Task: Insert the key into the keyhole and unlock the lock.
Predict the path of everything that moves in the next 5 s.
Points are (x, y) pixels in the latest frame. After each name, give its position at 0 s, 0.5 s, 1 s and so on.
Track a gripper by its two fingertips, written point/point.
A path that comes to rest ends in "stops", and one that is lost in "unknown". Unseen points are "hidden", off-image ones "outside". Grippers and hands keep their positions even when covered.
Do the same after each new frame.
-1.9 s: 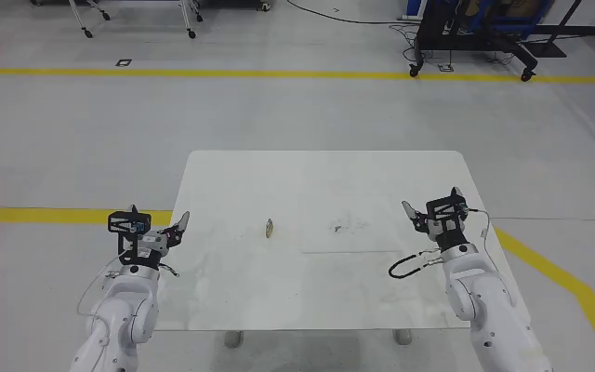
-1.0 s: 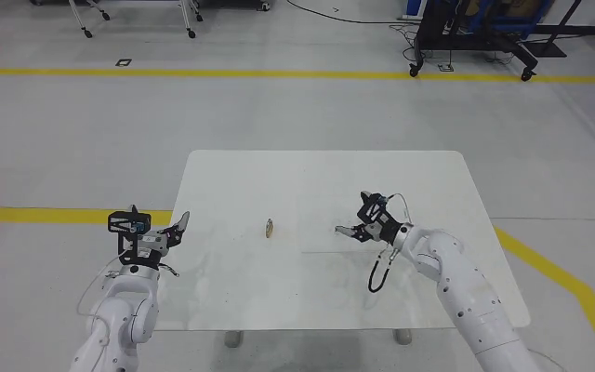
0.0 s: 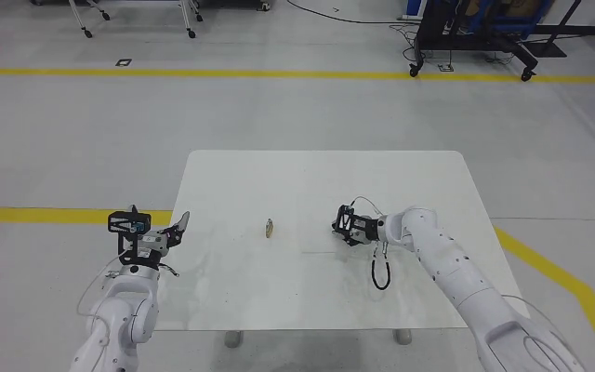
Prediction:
small silver key: (337, 228) (337, 228) (336, 225) (335, 222) (337, 220) (337, 220) (337, 220) (336, 220) (326, 216) (319, 215) (315, 217)
robot's left gripper: (133, 208)/(193, 214) (133, 208)/(193, 214) (133, 208)/(193, 214) (133, 208)/(193, 214) (133, 208)/(193, 214) (133, 208)/(193, 214) (204, 212)/(239, 222) (246, 212)/(273, 221) (287, 210)/(284, 220) (297, 213)/(296, 223) (308, 219)/(308, 224)
robot's right gripper: (332, 234)/(334, 227) (333, 229)/(333, 229) (333, 228)/(333, 228) (342, 219)/(342, 218) (341, 217)/(341, 217) (337, 218)/(337, 218) (337, 218)/(337, 218) (337, 218)/(337, 218) (317, 214)/(317, 214) (319, 210)/(319, 209) (312, 214)/(312, 214)

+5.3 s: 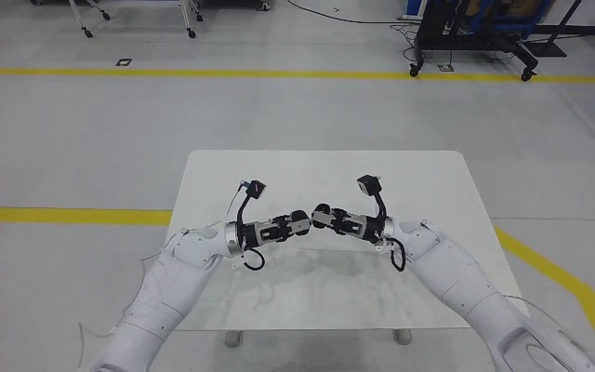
small silver key: (313, 219) (313, 219) (313, 219) (314, 219) (313, 221) (316, 232) (316, 232) (315, 232) (316, 232) (320, 226) (310, 234)
robot's left gripper: (310, 220)/(311, 223) (311, 220)/(312, 221) (312, 220)/(312, 220) (310, 221)/(310, 221) (308, 224)/(308, 224) (313, 232)/(313, 233) (314, 234)/(314, 234) (311, 232)/(311, 232) (303, 224)/(309, 233) (287, 213)/(299, 225) (303, 223)/(309, 233)
robot's right gripper: (311, 215)/(311, 215) (311, 215)/(311, 215) (310, 216)/(310, 216) (321, 220)/(314, 208) (326, 228)/(321, 212) (317, 237)/(316, 229) (317, 233)/(317, 232) (316, 233)/(316, 233) (316, 233)/(316, 233) (323, 227)/(323, 227) (309, 236)/(309, 236)

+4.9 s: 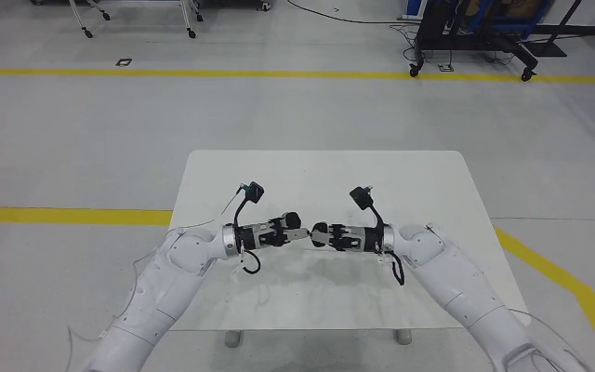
robot's left gripper: (299, 221)/(307, 233) (308, 226)/(310, 230) (309, 228)/(309, 229) (307, 227)/(307, 227) (307, 227)/(307, 228) (308, 229)/(308, 229) (307, 228)/(307, 228) (306, 226)/(306, 227) (293, 212)/(297, 218) (277, 204)/(287, 217) (243, 215)/(275, 247)

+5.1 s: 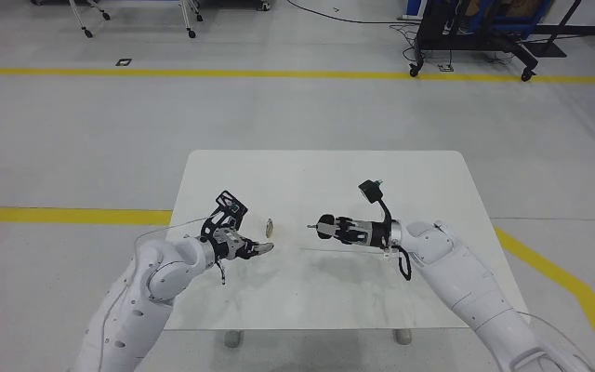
small silver key: (314, 226) (314, 226) (314, 226) (314, 226) (314, 226) (316, 222) (317, 212) (320, 204) (325, 199) stops
brass padlock: (270, 228) (270, 228) (270, 225) (269, 223) (269, 214) (272, 205) (278, 204) (285, 201) (290, 196) (297, 194) (305, 191)
robot's left gripper: (242, 218)/(275, 250) (259, 220)/(278, 237) (271, 222)/(272, 223) (269, 221)/(269, 222) (268, 213)/(268, 213) (273, 200)/(273, 201) (281, 193)/(281, 193) (290, 198)/(290, 197) (296, 196)/(296, 196) (306, 188)/(306, 188) (308, 184)/(308, 184)
robot's right gripper: (316, 227)/(316, 227) (316, 227)/(316, 227) (316, 227)/(316, 227) (316, 227)/(316, 227) (316, 227)/(316, 227) (315, 226)/(315, 226) (324, 207)/(323, 207) (321, 203)/(321, 203) (325, 199)/(325, 199) (331, 194)/(332, 194) (325, 199)/(325, 199)

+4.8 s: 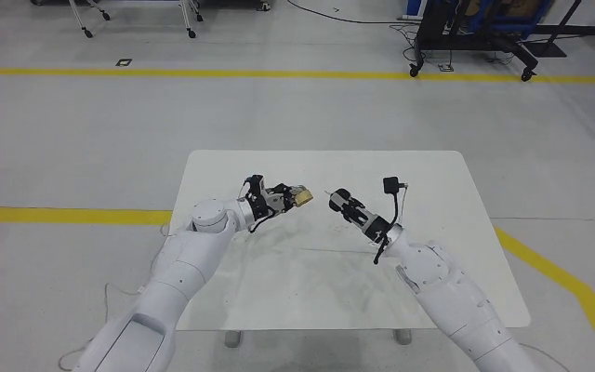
small silver key: (330, 194) (321, 199) (320, 196) (319, 193) (317, 192) (315, 192) (314, 192) (314, 192) stops
brass padlock: (302, 195) (310, 184) (309, 184) (309, 184) (311, 185) (310, 186) (307, 185) (307, 185) (308, 184) stops
robot's left gripper: (306, 188)/(306, 188) (311, 177)/(311, 176) (308, 175)/(308, 175) (312, 176)/(312, 176) (312, 176)/(312, 176) (312, 178)/(312, 178) (309, 175)/(309, 175) (310, 177)/(310, 177) (304, 176)/(304, 176) (308, 167)/(307, 166) (309, 170)/(309, 169)
robot's right gripper: (331, 194)/(331, 194) (322, 199)/(322, 199) (319, 197)/(319, 197) (320, 194)/(320, 194) (317, 194)/(317, 194) (317, 191)/(320, 193) (319, 190)/(327, 200) (319, 195)/(319, 195) (318, 190)/(323, 198) (343, 189)/(320, 215) (319, 188)/(310, 201)

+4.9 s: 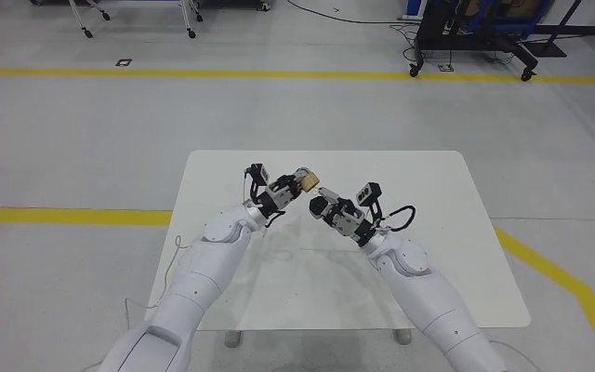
small silver key: (316, 188) (319, 188) (321, 188) (322, 189) (313, 196) (305, 203) (311, 205) (317, 203) (319, 204) stops
brass padlock: (308, 179) (310, 180) (312, 181) (314, 183) (311, 187) (309, 192) (311, 193) (313, 193) (314, 193) (315, 194) (319, 193)
robot's left gripper: (310, 170)/(310, 169) (311, 171)/(311, 171) (314, 174)/(314, 173) (311, 172)/(311, 171) (309, 172)/(309, 172) (315, 178)/(315, 178) (316, 181)/(316, 181) (316, 181)/(316, 181) (315, 181)/(315, 181) (316, 184)/(316, 184) (314, 199)/(319, 180)
robot's right gripper: (322, 187)/(311, 203) (317, 188)/(310, 199) (316, 192)/(316, 193) (326, 188)/(325, 188) (331, 184)/(320, 201) (313, 195)/(314, 203) (315, 197)/(315, 197) (327, 194)/(327, 194) (323, 195)/(321, 204) (319, 198)/(318, 199) (325, 196)/(325, 196)

